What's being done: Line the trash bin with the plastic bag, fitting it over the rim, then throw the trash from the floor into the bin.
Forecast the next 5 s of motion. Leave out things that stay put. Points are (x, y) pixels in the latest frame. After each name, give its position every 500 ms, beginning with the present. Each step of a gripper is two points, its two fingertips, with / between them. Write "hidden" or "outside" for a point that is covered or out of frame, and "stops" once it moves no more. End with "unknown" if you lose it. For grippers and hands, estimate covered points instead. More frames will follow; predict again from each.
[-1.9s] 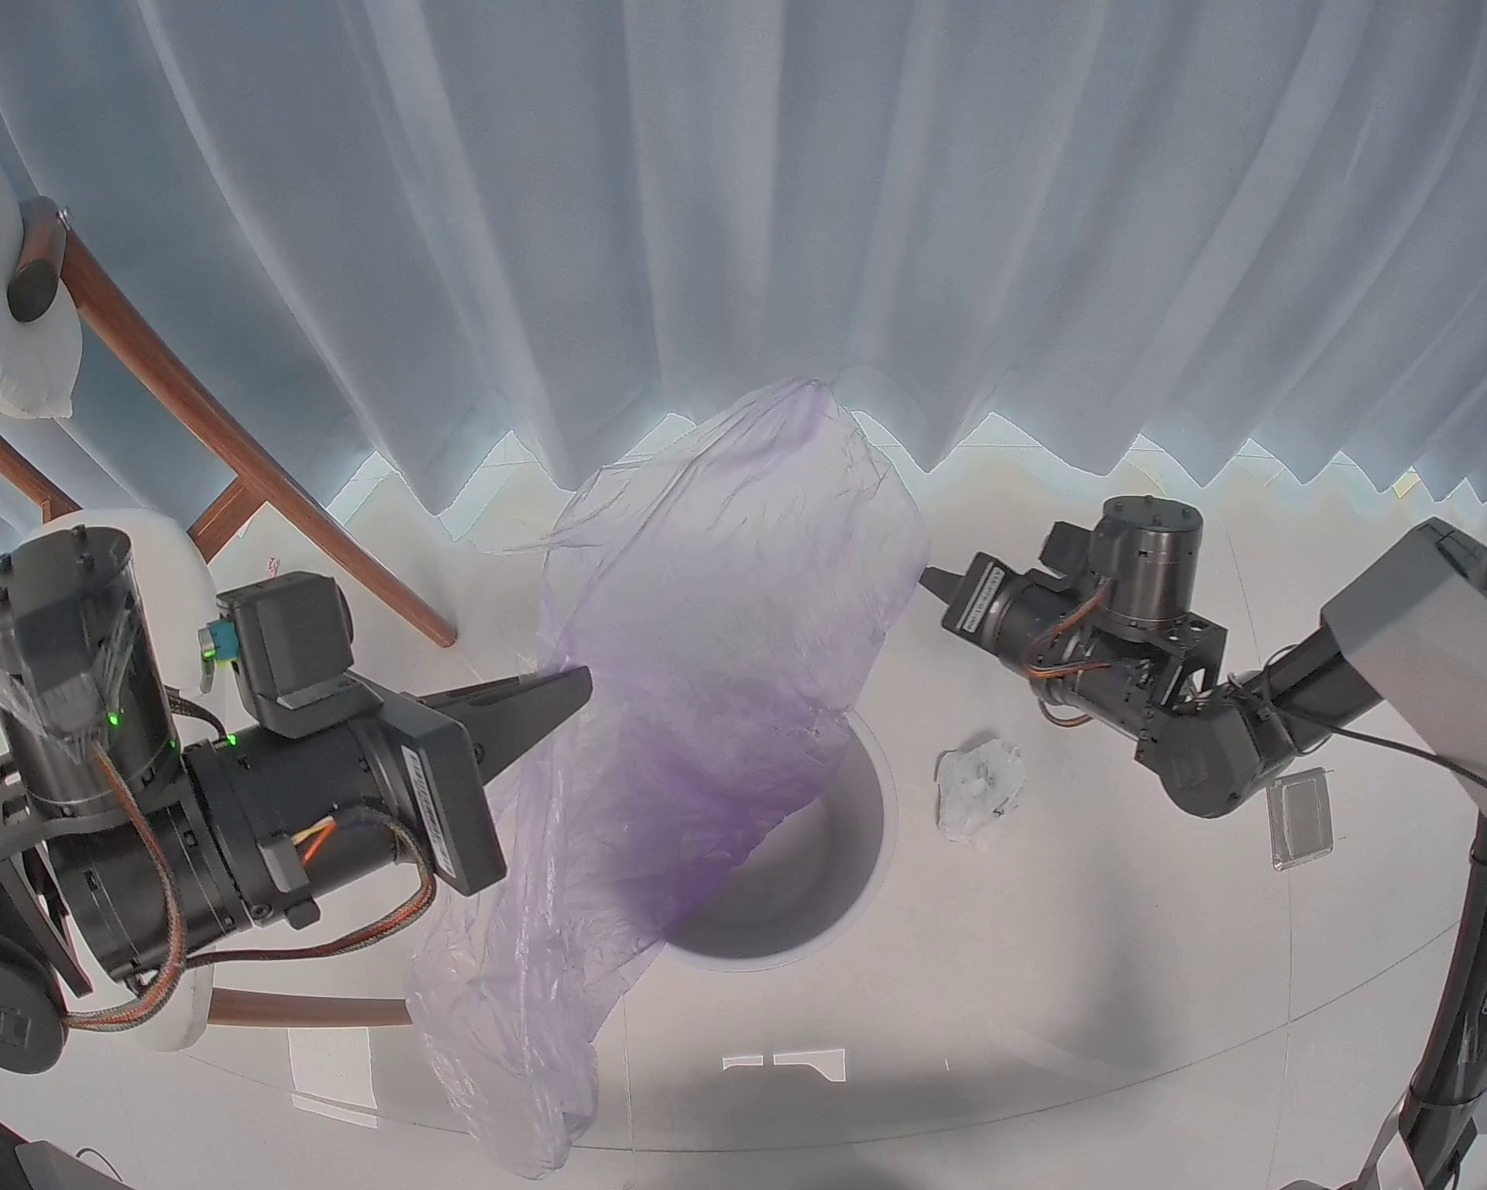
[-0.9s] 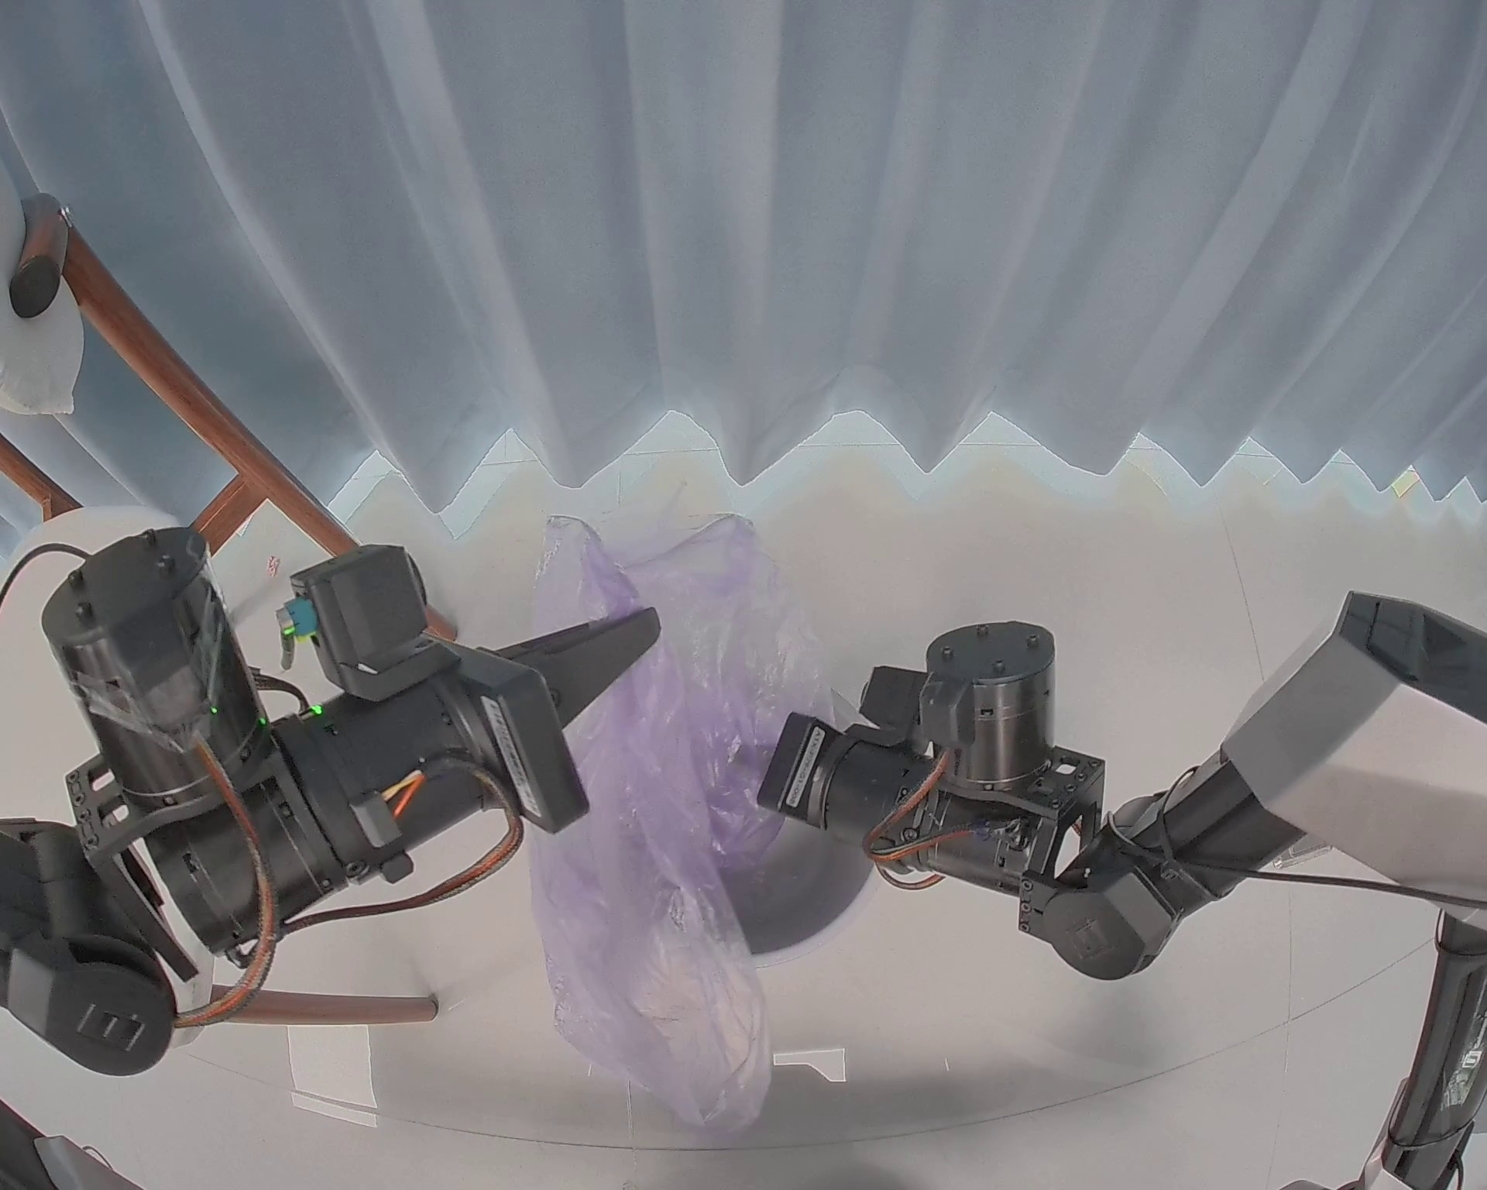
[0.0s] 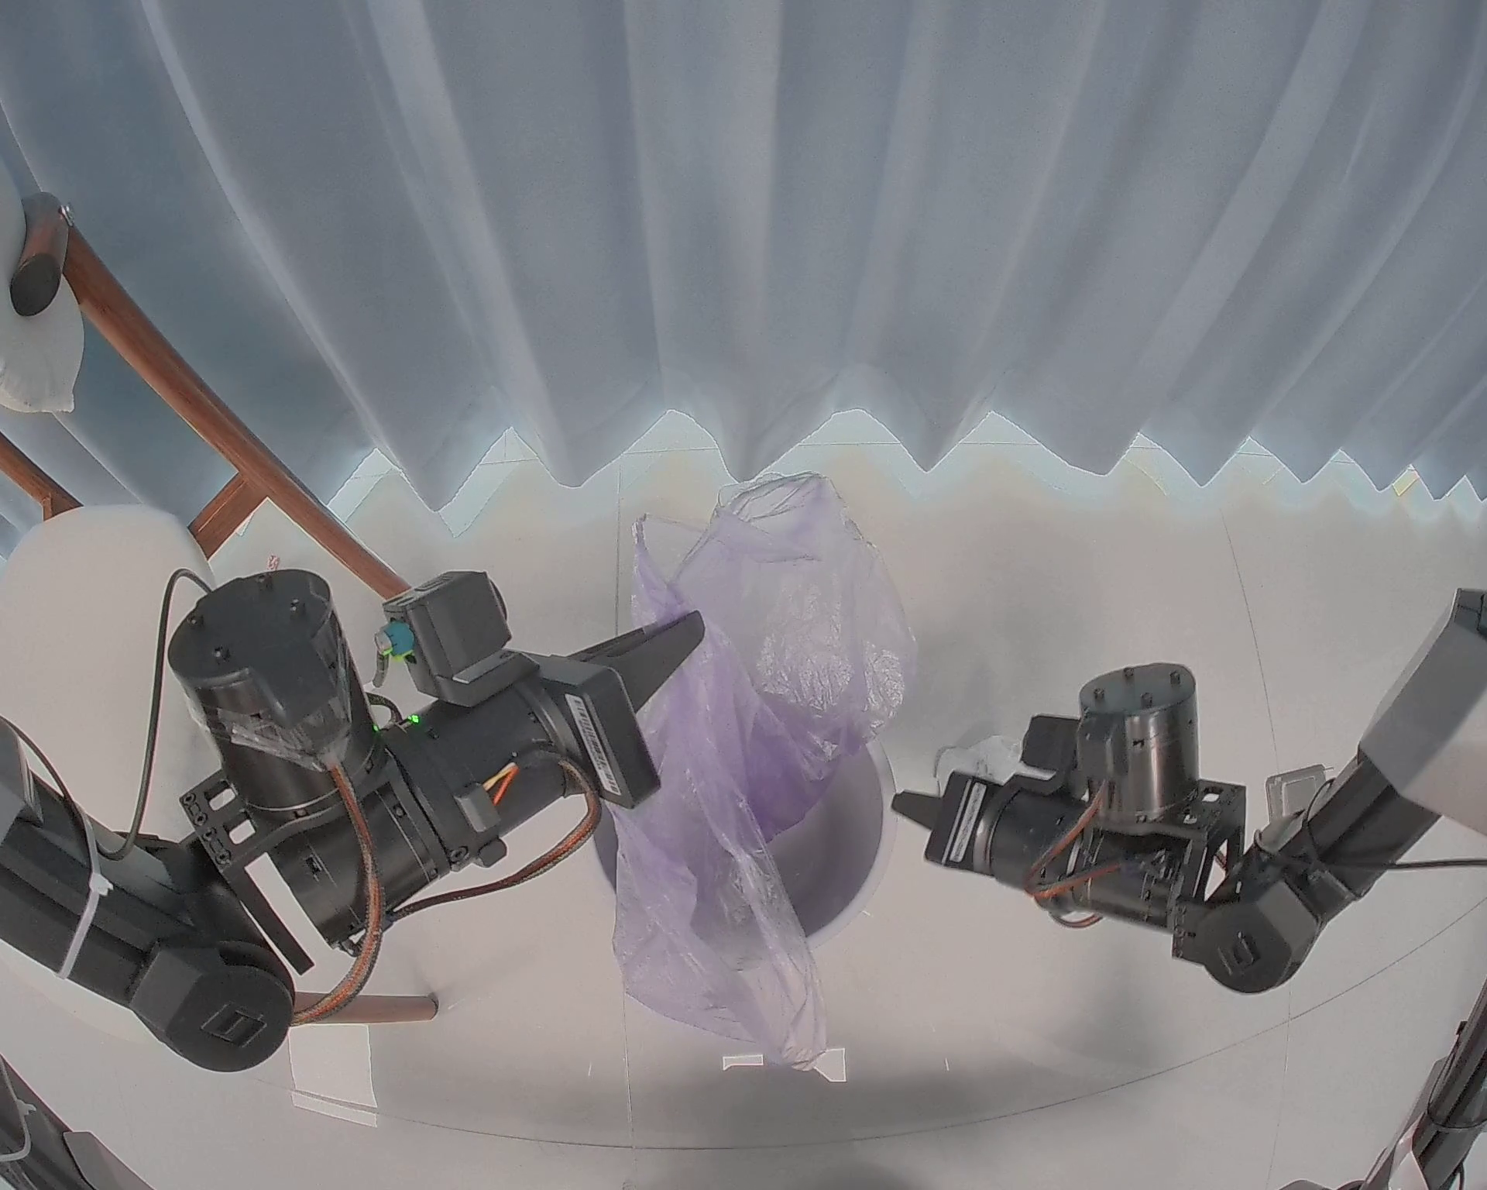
translucent purple plastic bag: (748, 755) (734, 744) (727, 732) (741, 722) (744, 725) (742, 737) (744, 779) (751, 820) (762, 835) (771, 832) (778, 823)
robot's left gripper: (688, 624)/(695, 624) (673, 606)/(680, 606) (672, 599)/(679, 599) (674, 606)/(681, 607) (674, 631)/(681, 631) (661, 666)/(668, 668) (684, 784)/(690, 788) (731, 878)/(736, 884) (753, 935)/(758, 941) (750, 893)/(756, 900) (761, 856)/(767, 862)
robot's right gripper: (899, 808)/(905, 809) (673, 975)/(680, 975) (582, 1094)/(589, 1093) (635, 915)/(641, 915) (695, 822)/(701, 824) (694, 978)/(701, 978) (873, 820)/(887, 821) (852, 697)/(967, 742) (851, 678)/(976, 725) (881, 789)/(1004, 817) (912, 770)/(938, 777)

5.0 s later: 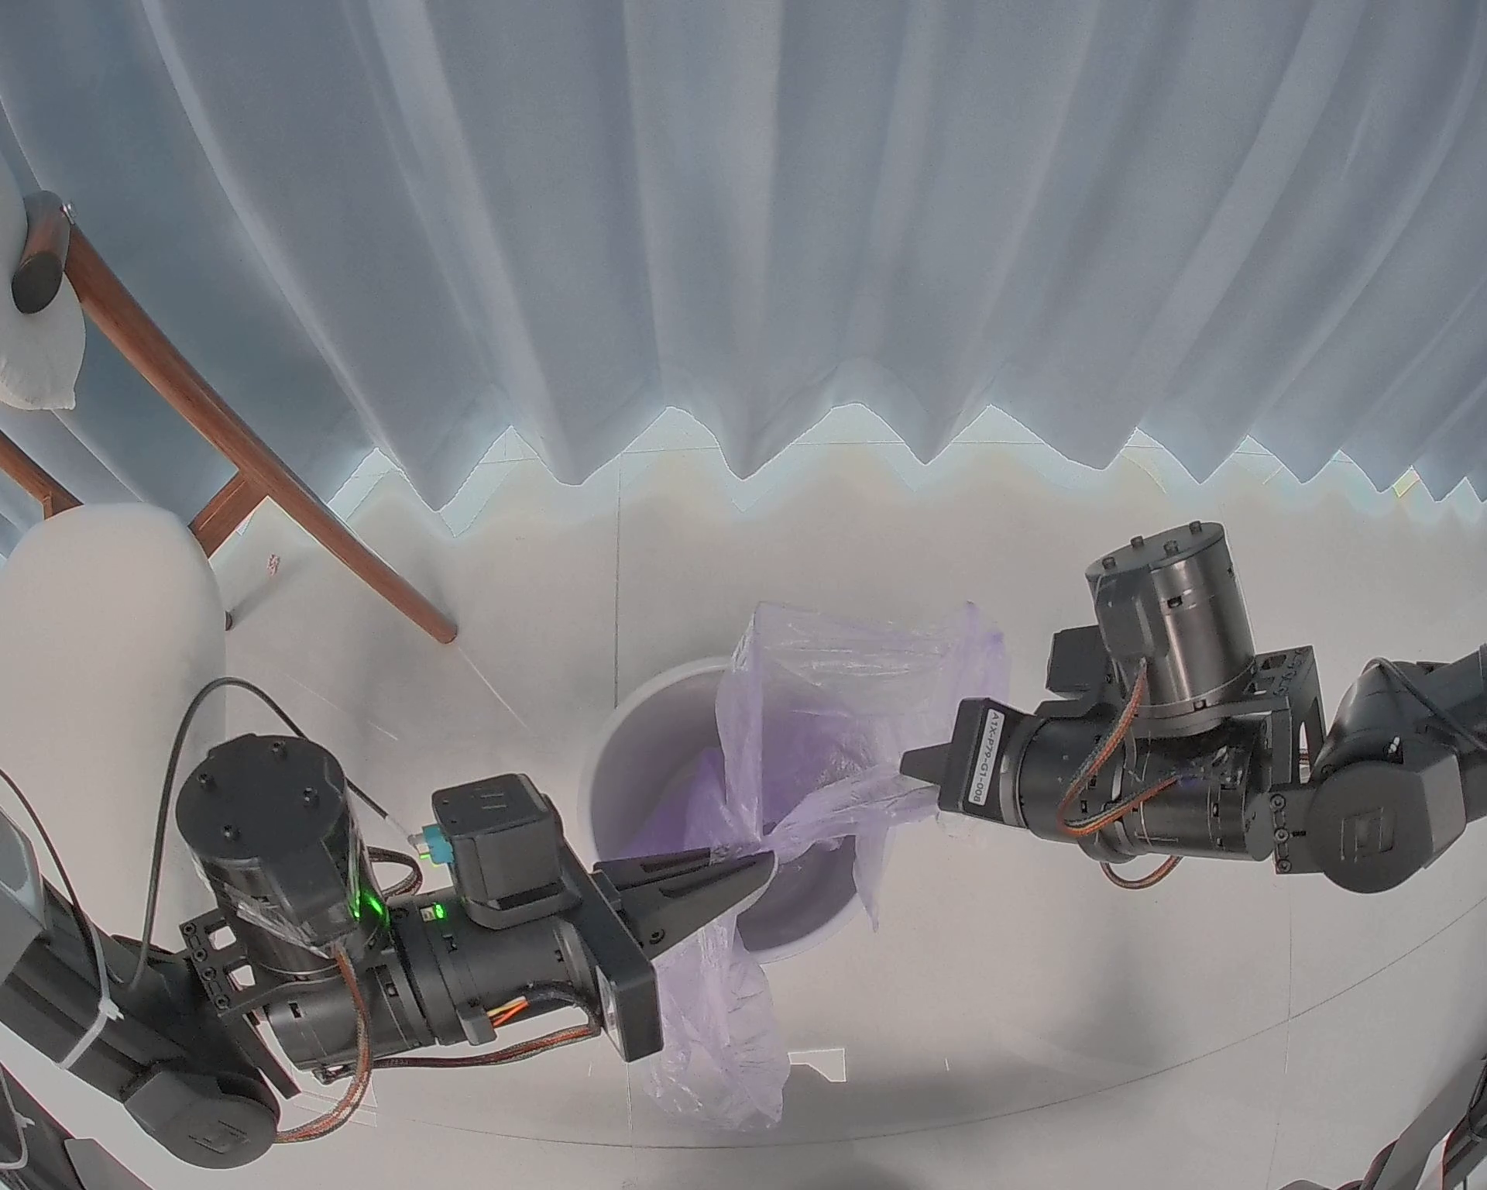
translucent purple plastic bag: (778, 823) (764, 823) (761, 842) (754, 843) (746, 811) (746, 771) (746, 731) (750, 736) (755, 753) (759, 762) (755, 734)
robot's left gripper: (761, 856)/(767, 862) (685, 760)/(816, 858) (661, 750)/(799, 812) (732, 809)/(739, 812) (648, 662)/(654, 661) (608, 623)/(613, 622) (575, 654)/(580, 653) (594, 671)/(600, 670) (634, 686)/(639, 685) (630, 677)/(635, 676) (576, 644)/(581, 643)
robot's right gripper: (912, 770)/(938, 777) (926, 771)/(933, 773) (936, 783)/(943, 784) (934, 767)/(941, 769) (951, 605)/(956, 608) (936, 532)/(941, 535) (913, 583)/(923, 592) (877, 605)/(948, 669) (752, 636)/(855, 671) (740, 711)/(808, 716) (942, 604)/(947, 607)

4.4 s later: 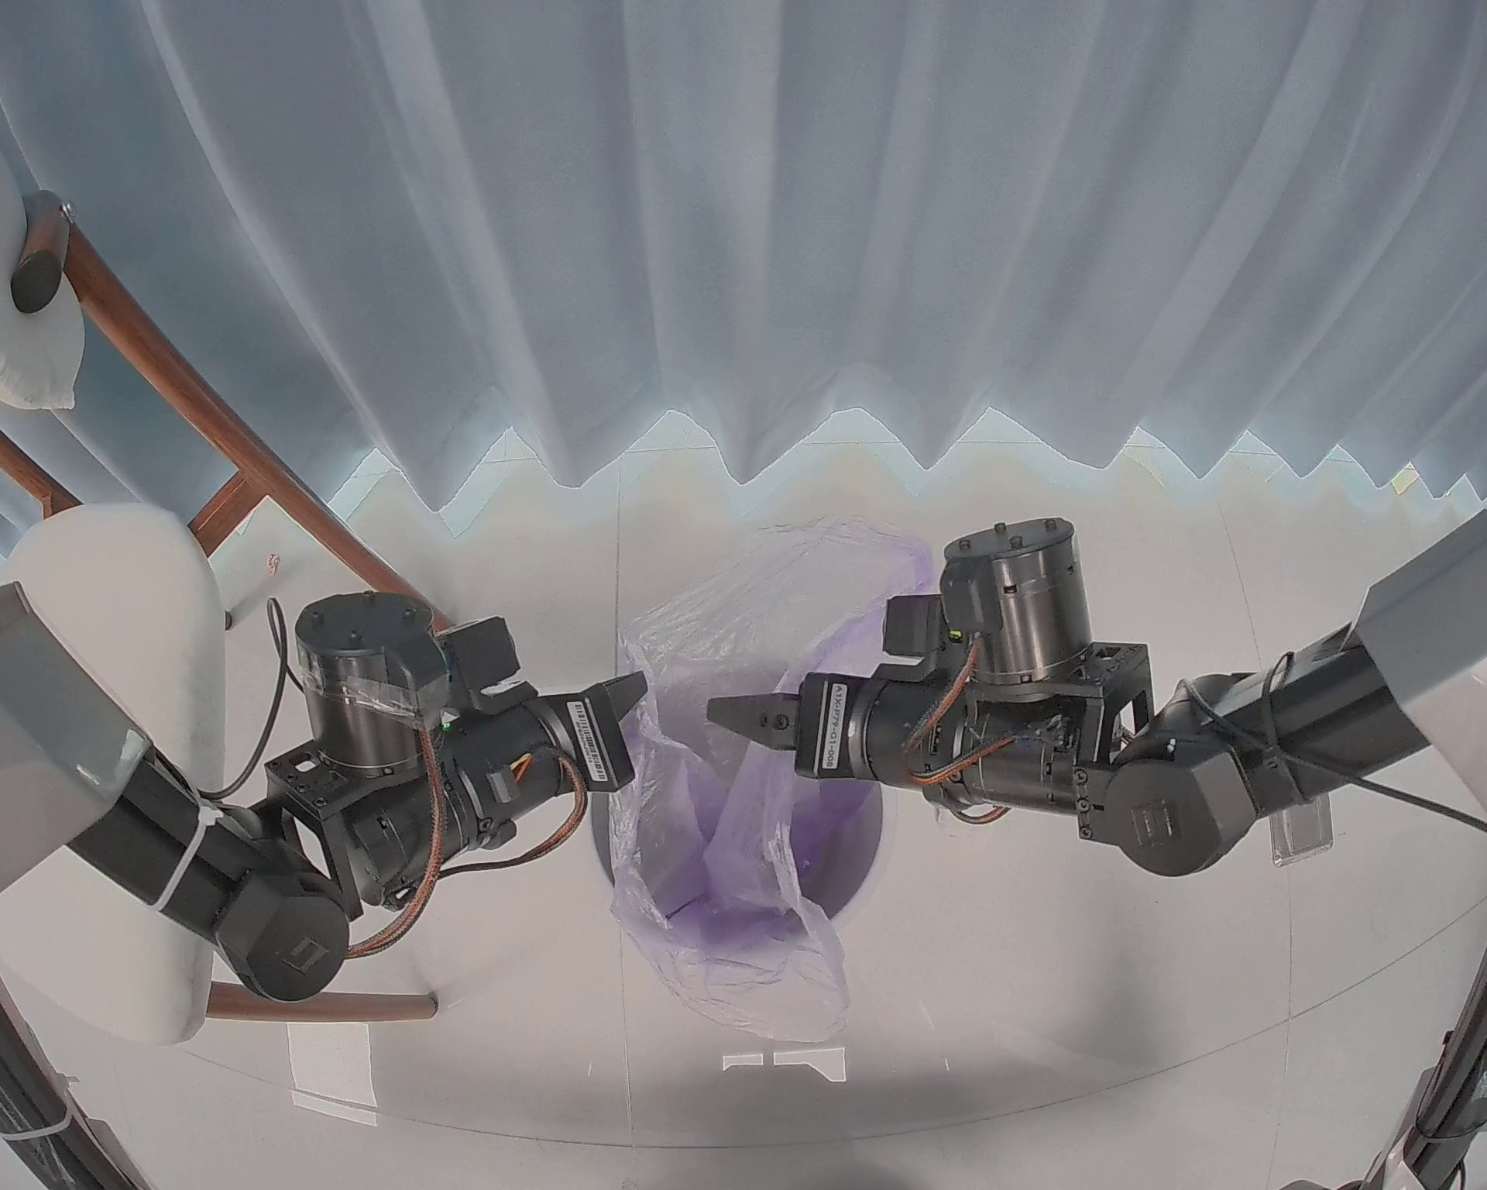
translucent purple plastic bag: (760, 767) (756, 740) (752, 713) (748, 686) (743, 703) (743, 706) (751, 724) (753, 734) (750, 737) (746, 751) (742, 770)
robot's left gripper: (635, 681)/(641, 680) (590, 653)/(595, 652) (534, 643)/(539, 642) (505, 672)/(511, 672) (480, 676)/(486, 675) (500, 691)/(505, 690) (510, 719)/(515, 719) (501, 738)/(506, 738) (506, 712)/(511, 711) (506, 734)/(511, 734) (490, 784)/(495, 784)
robot's right gripper: (720, 714)/(822, 720) (909, 620)/(915, 622) (946, 527)/(950, 531) (937, 614)/(941, 618) (915, 640)/(919, 643) (954, 592)/(957, 595) (958, 659)/(962, 662) (959, 716)/(963, 719) (954, 654)/(958, 657) (948, 705)/(952, 708) (942, 768)/(946, 770)

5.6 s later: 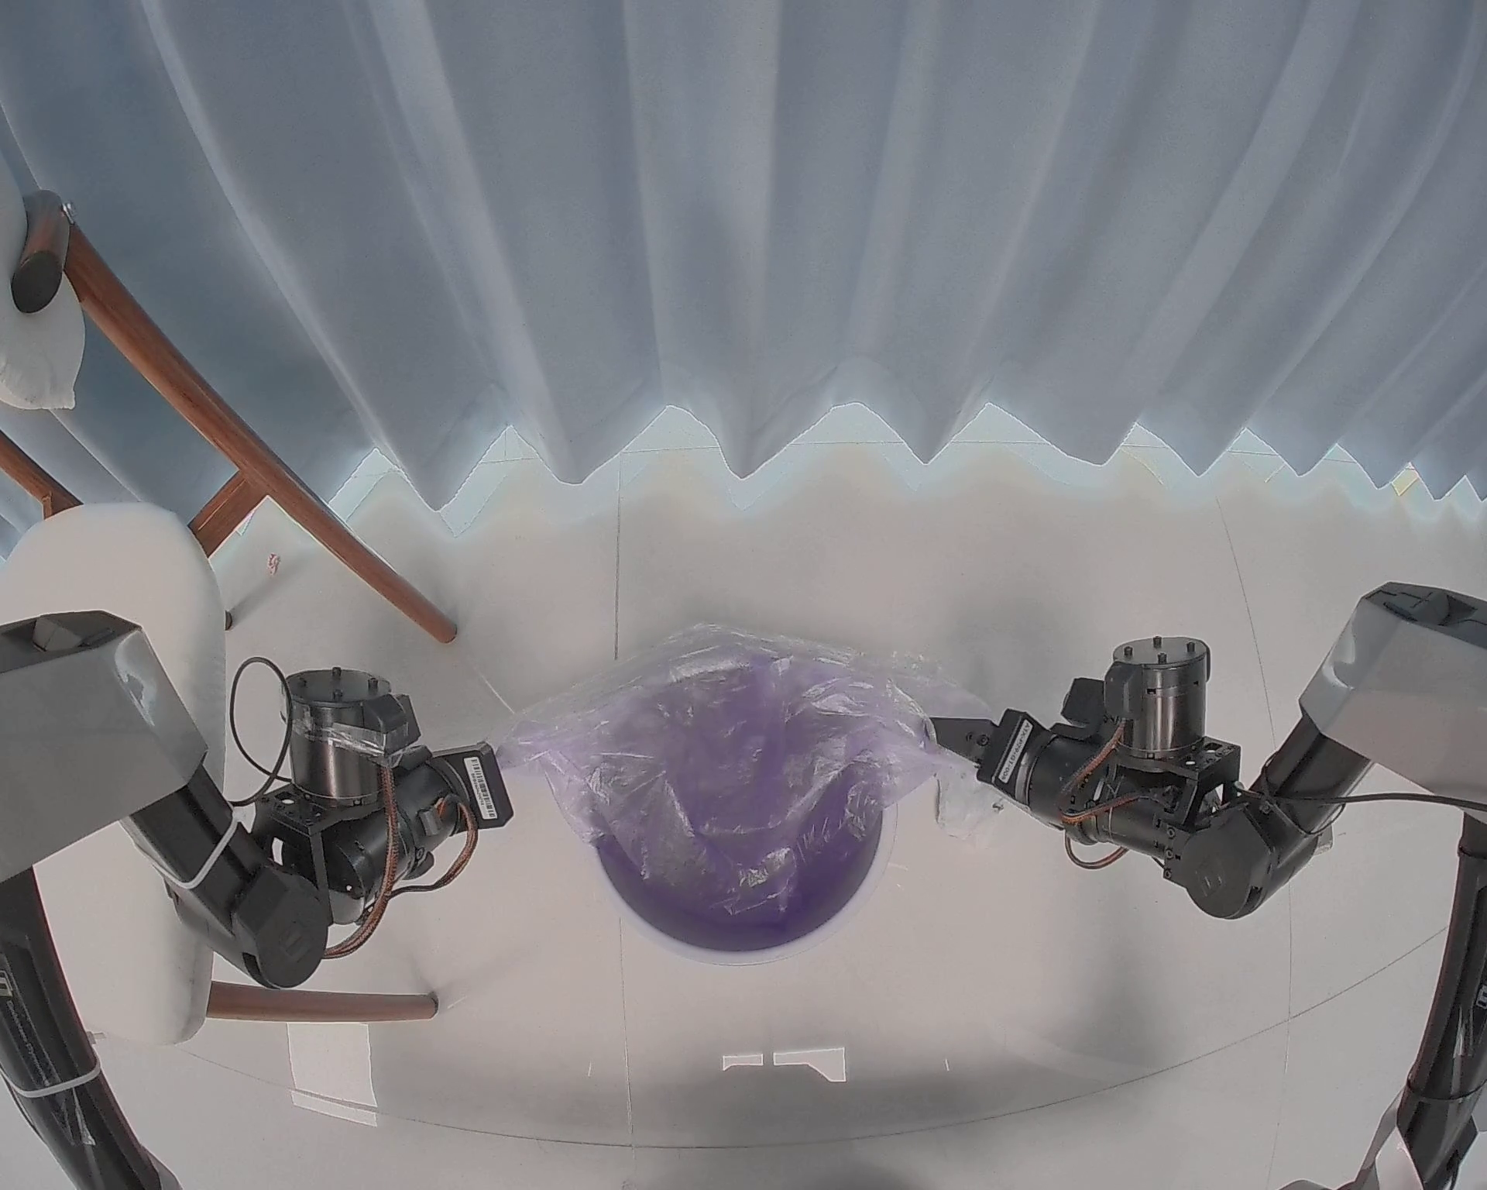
translucent purple plastic bag: (741, 769) (741, 768) (741, 767) (741, 767) (741, 767) (739, 758) (735, 736) (730, 713) (730, 709) (726, 711) (730, 722)
robot's left gripper: (481, 752)/(486, 751) (489, 724)/(494, 724) (437, 748)/(522, 738) (394, 649)/(499, 632) (453, 605)/(542, 566) (505, 559)/(461, 416) (444, 750)/(358, 641) (418, 474)/(373, 405) (448, 417)/(451, 341) (427, 435)/(416, 357) (472, 671)/(492, 573)
robot's right gripper: (927, 734)/(982, 769) (936, 704)/(997, 776) (932, 663)/(1002, 734) (929, 615)/(1007, 647) (852, 633)/(935, 653) (840, 648)/(924, 665) (839, 659)/(923, 674) (835, 653)/(922, 664) (785, 642)/(874, 650) (794, 708)/(815, 708) (788, 839)/(793, 837)

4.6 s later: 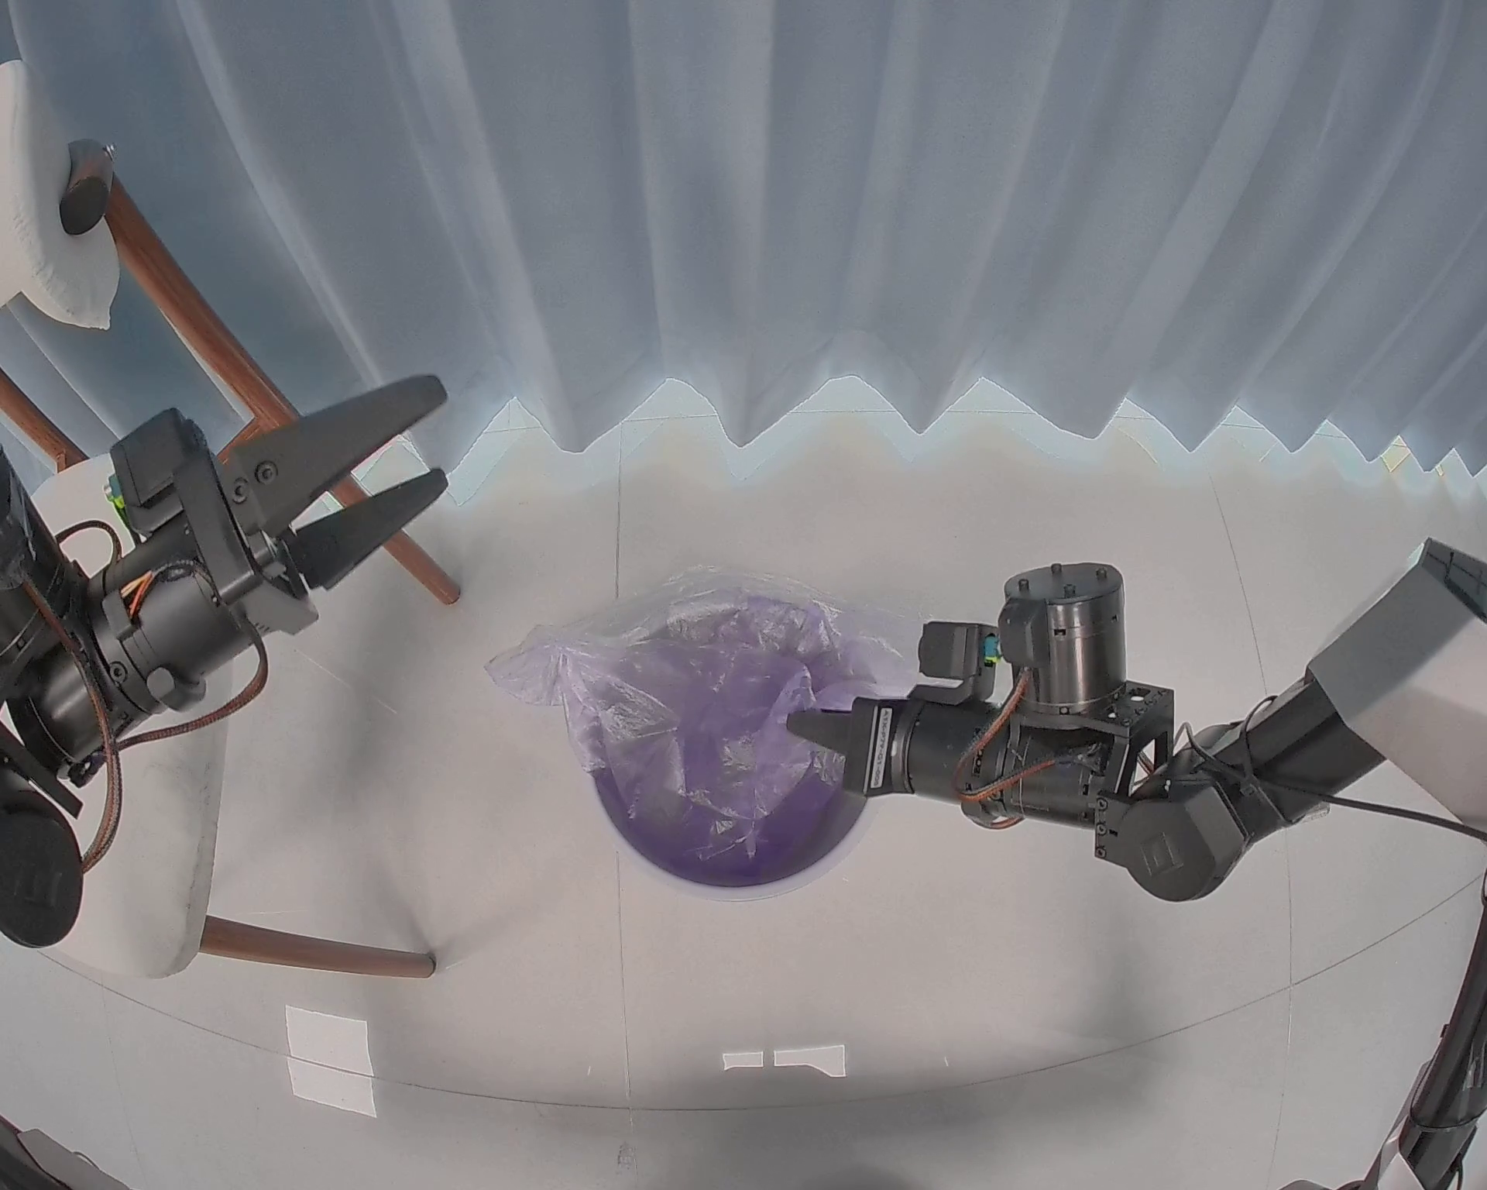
translucent purple plastic bag: (725, 711) (731, 725) (738, 739) (735, 745) (734, 746) (720, 734) (715, 737) (712, 736) (709, 733) (706, 730) (709, 750)
robot's left gripper: (437, 476)/(429, 395) (482, 703)/(508, 604) (579, 761)/(634, 668) (608, 801)/(676, 708) (650, 789)/(696, 741) (611, 804)/(614, 800) (590, 811)/(593, 807) (586, 828)/(590, 825) (581, 830)/(585, 827) (572, 834)/(576, 831) (561, 911)/(566, 910)
robot's right gripper: (797, 727)/(803, 727) (782, 876)/(787, 874) (763, 976)/(769, 973) (756, 993)/(761, 989) (747, 990)/(752, 987) (760, 887)/(796, 871) (900, 722)/(963, 760) (892, 787)/(957, 852) (829, 772)/(884, 854) (878, 796)/(882, 802) (923, 832)/(927, 835)

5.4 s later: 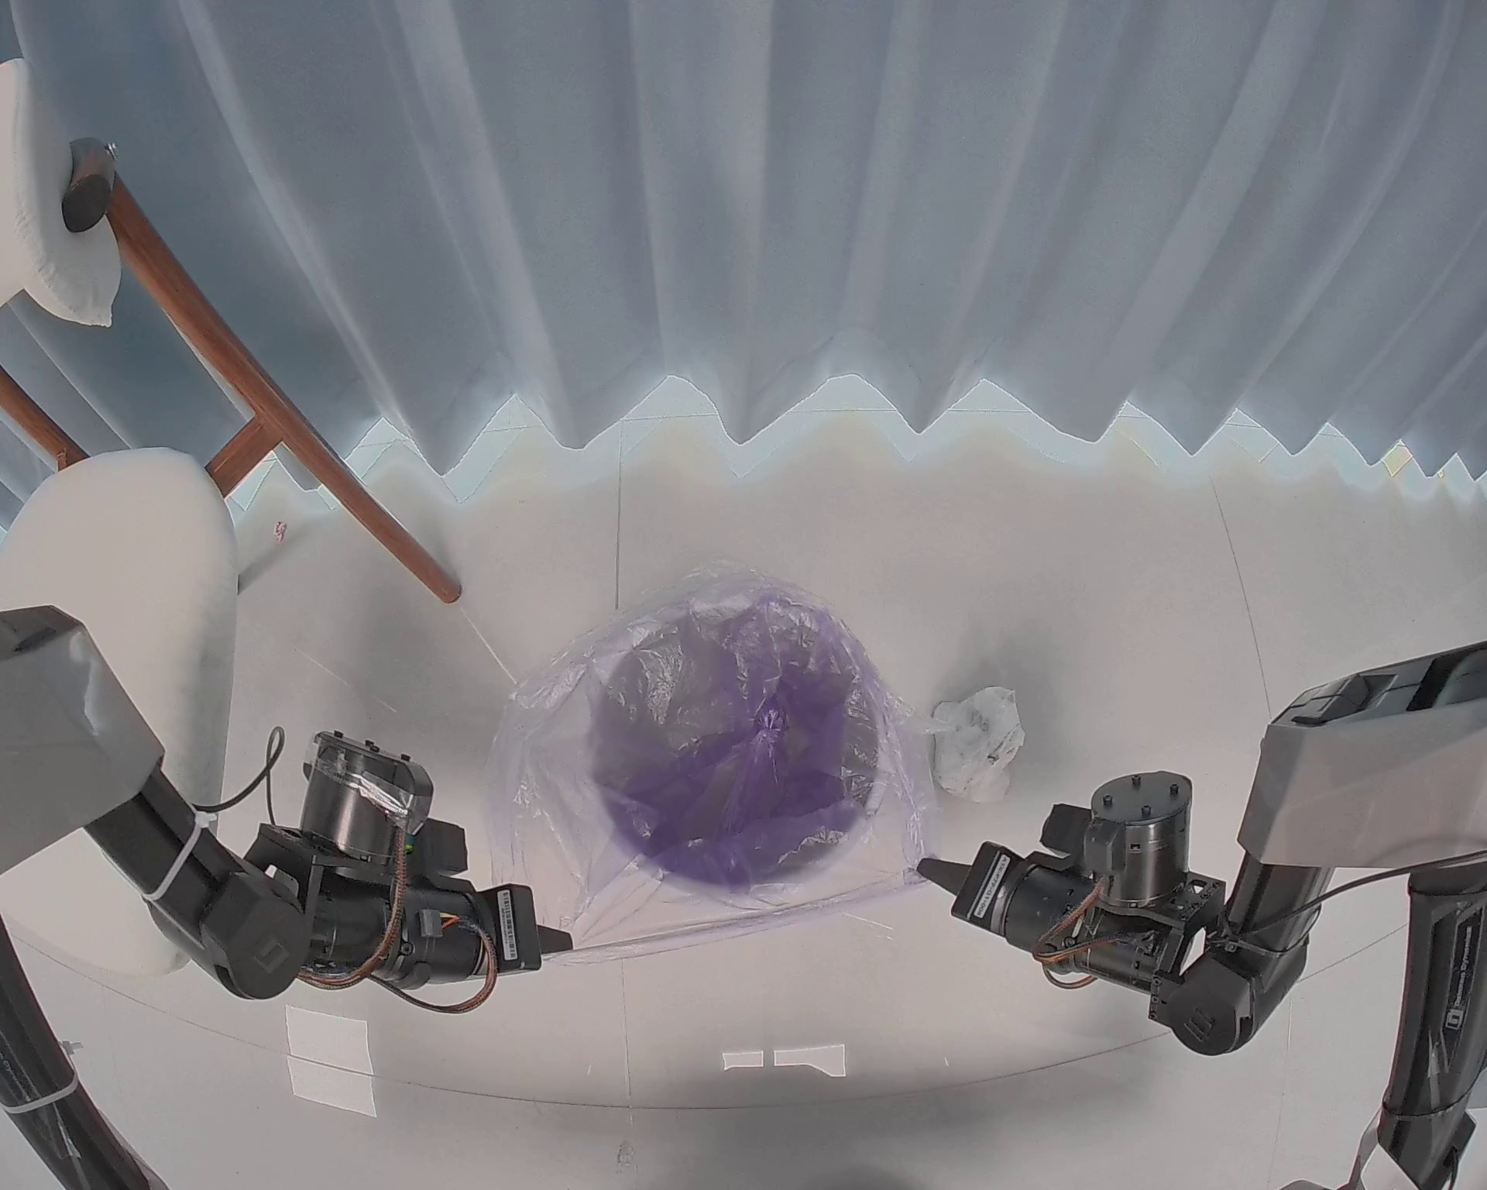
robot's left gripper: (561, 944)/(566, 944) (569, 934)/(574, 933) (575, 942)/(579, 942) (543, 942)/(614, 931) (465, 822)/(549, 797) (473, 797)/(552, 770) (516, 812)/(538, 805) (542, 805)/(545, 804) (525, 808)/(573, 788) (461, 728)/(526, 699) (437, 550)/(499, 528)
robot's right gripper: (931, 870)/(935, 872) (940, 842)/(944, 844) (944, 822)/(948, 824) (947, 831)/(952, 832) (910, 836)/(981, 858) (903, 854)/(976, 874) (892, 866)/(966, 883) (913, 831)/(984, 852) (921, 822)/(991, 844) (924, 814)/(993, 837) (922, 735)/(993, 760)

